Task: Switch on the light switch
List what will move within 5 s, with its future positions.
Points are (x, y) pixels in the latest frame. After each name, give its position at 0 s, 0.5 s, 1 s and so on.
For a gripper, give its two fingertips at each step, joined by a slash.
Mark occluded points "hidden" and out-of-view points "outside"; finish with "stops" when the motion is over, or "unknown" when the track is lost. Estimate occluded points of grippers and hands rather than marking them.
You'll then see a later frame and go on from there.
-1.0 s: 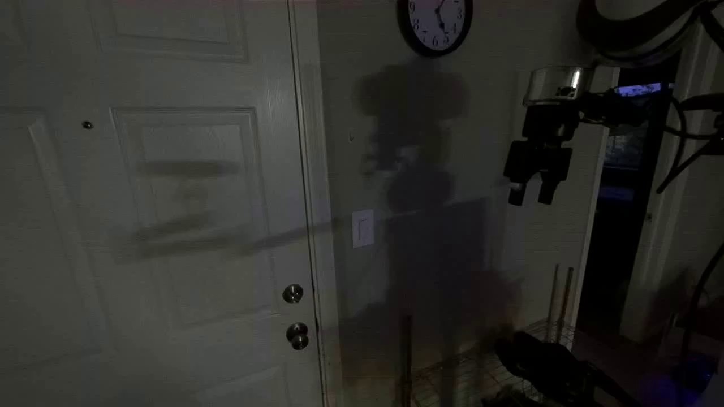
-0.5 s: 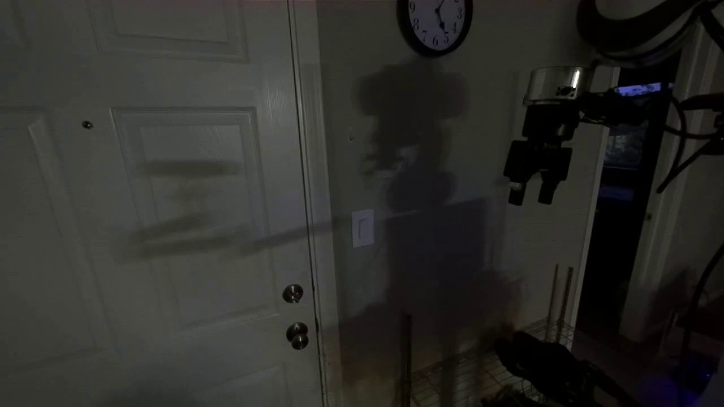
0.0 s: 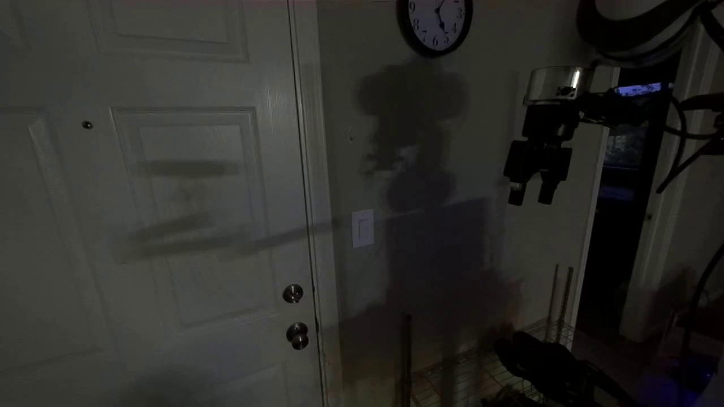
gripper: (544, 203)/(516, 205) (544, 203)/(516, 205) (536, 204)/(508, 205) (502, 207)/(474, 208) (479, 210)/(451, 210) (459, 215)/(431, 216) (445, 224)/(417, 226) (437, 227)/(409, 229) (428, 229)/(402, 232) (419, 230)/(393, 233) (419, 230)/(393, 234)

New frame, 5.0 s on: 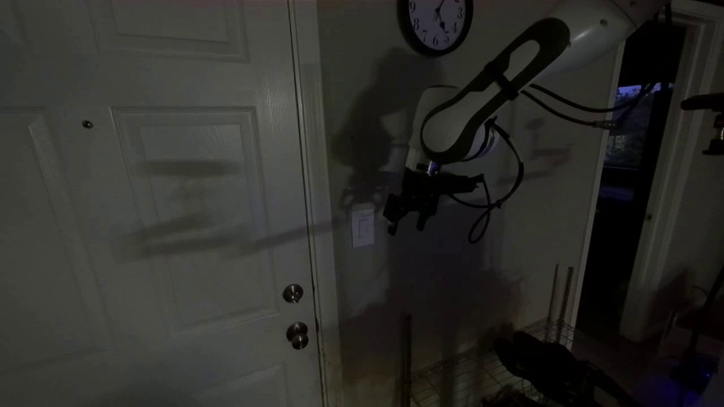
gripper: (419, 230)/(393, 234) (419, 230)/(393, 234) (419, 230)/(393, 234) (416, 232)/(390, 236) (403, 231)/(377, 235) (388, 235)/(372, 238) (377, 236)/(376, 236) (372, 230)/(371, 230) (369, 226)/(368, 226) stops

